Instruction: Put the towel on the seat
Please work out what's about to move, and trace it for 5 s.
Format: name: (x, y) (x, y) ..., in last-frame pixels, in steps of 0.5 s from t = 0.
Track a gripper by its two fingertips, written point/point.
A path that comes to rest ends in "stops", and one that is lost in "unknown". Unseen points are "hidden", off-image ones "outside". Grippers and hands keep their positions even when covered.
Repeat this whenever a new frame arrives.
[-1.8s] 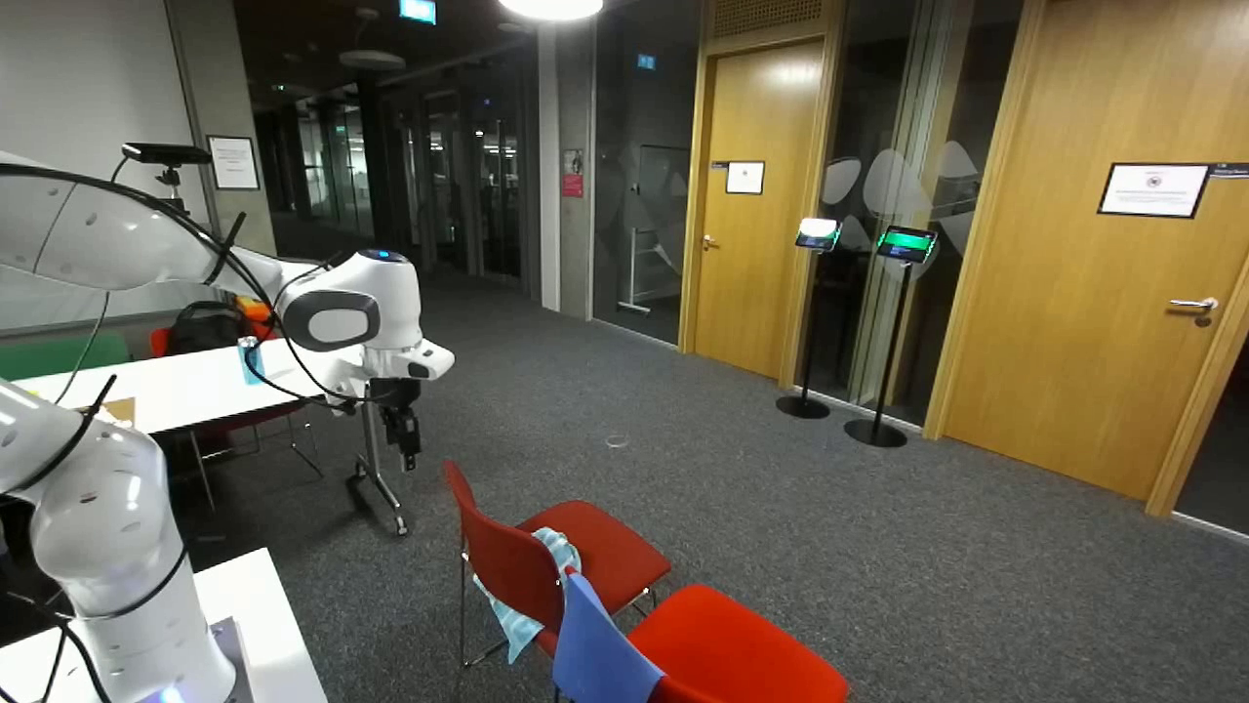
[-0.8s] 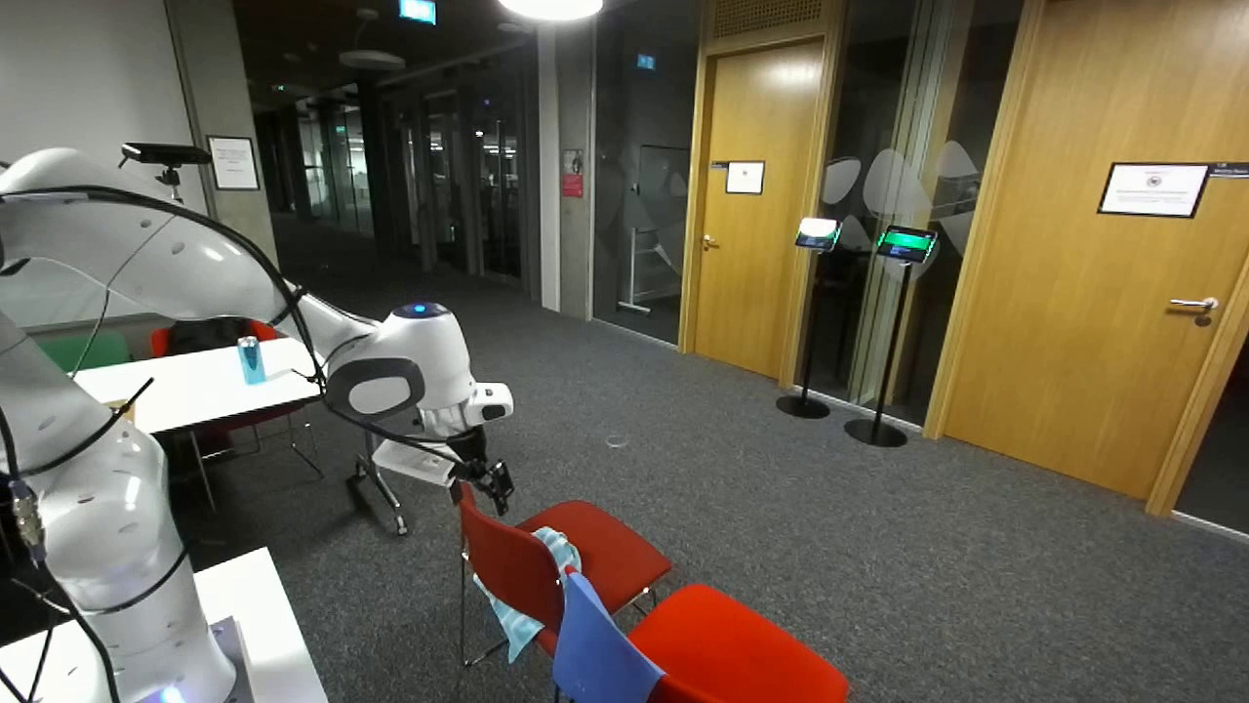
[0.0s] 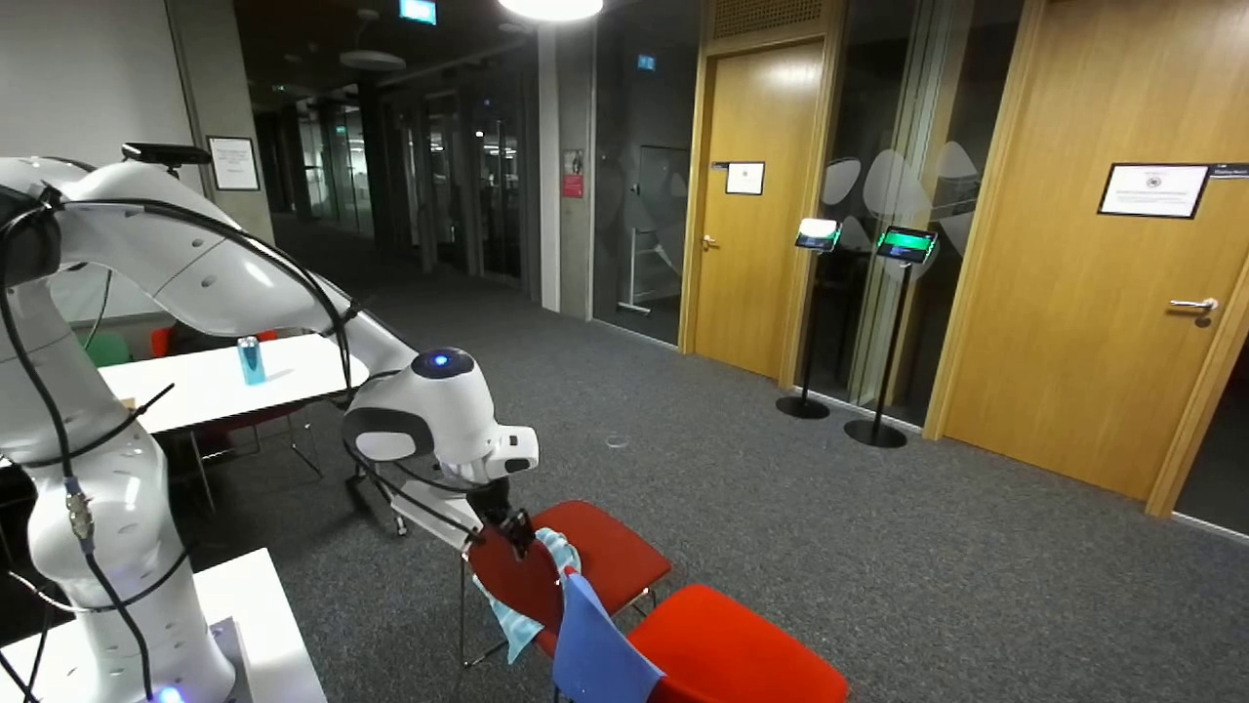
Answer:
gripper: (523, 556)/(484, 534) (546, 550)/(504, 532) (579, 590)/(541, 560) (595, 672)/(560, 630) (628, 690)/(591, 644) (633, 678)/(596, 633) (626, 701)/(590, 656) (626, 701)/(589, 657) outside/(597, 675) outside/(611, 692) outside/(617, 686)

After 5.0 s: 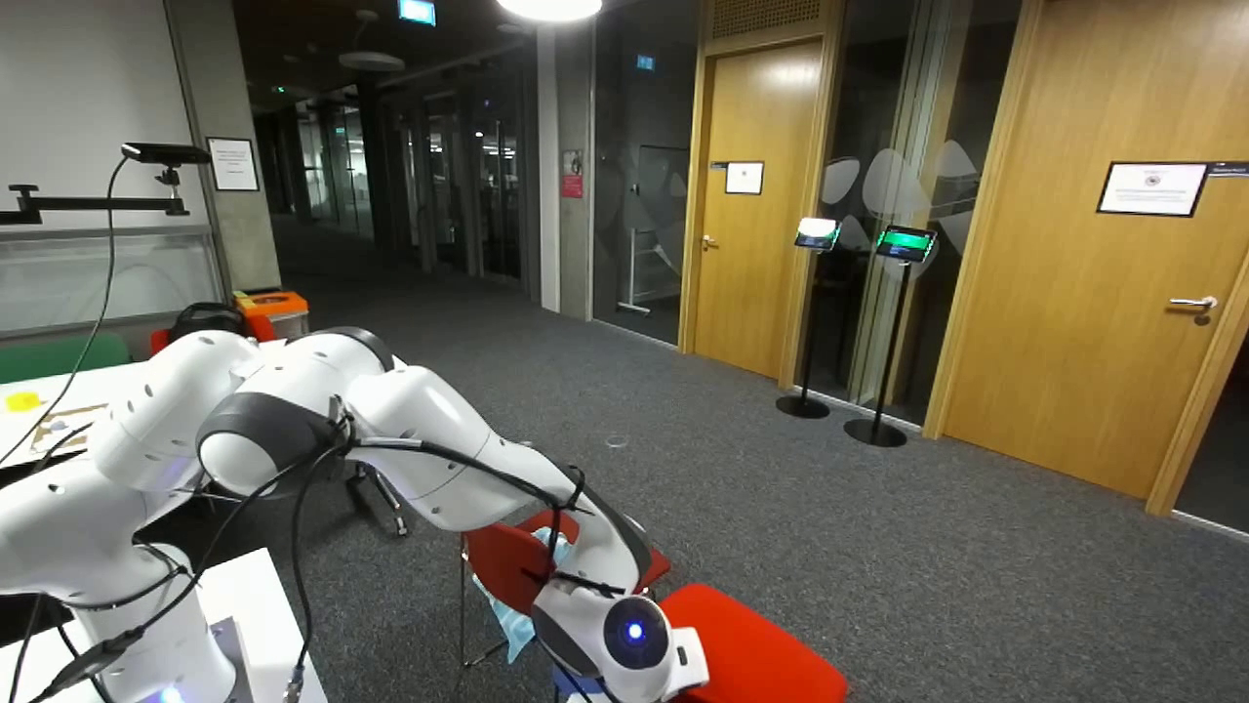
blue towel: (601, 652) (600, 654) (605, 654) (618, 647) (631, 640) (619, 611) (591, 569) (580, 554) (600, 524) (633, 494) (675, 515)
gripper: outside/(617, 686) outside/(623, 685) (648, 701)/(639, 695) (648, 685)/(648, 684) (636, 634)/(636, 634) (599, 547)/(598, 546) (589, 504)/(588, 503) (589, 509)/(589, 508) (614, 468)/(614, 468) (647, 430)/(647, 429) (678, 460)/(678, 460)

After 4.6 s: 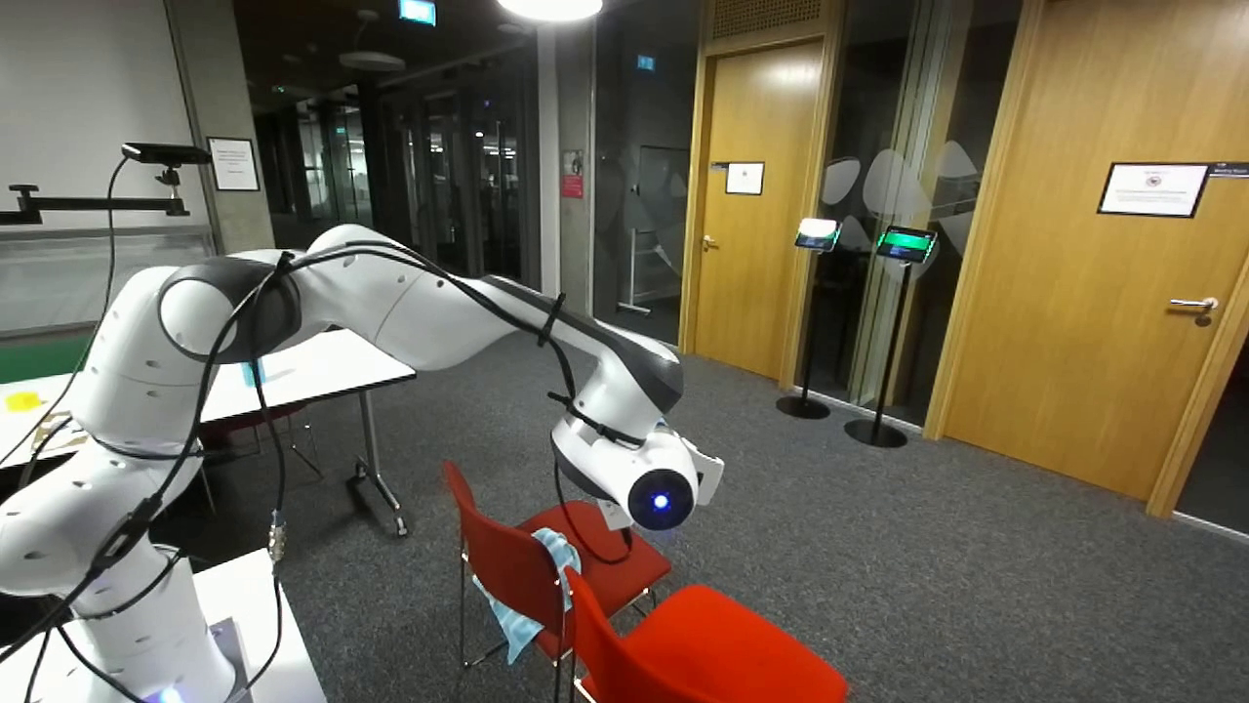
blue towel: (640, 488) (682, 521) (694, 548) (701, 559) (676, 626) (666, 649) stops
gripper: (652, 433)/(652, 432) (687, 468)/(687, 468) (701, 486)/(701, 486) (706, 498)/(705, 495) (715, 514)/(697, 486) (719, 523)/(691, 479) (685, 487)/(662, 443) (652, 483)/(630, 436) (654, 511)/(632, 460) (649, 547)/(635, 491) (629, 570)/(617, 514)

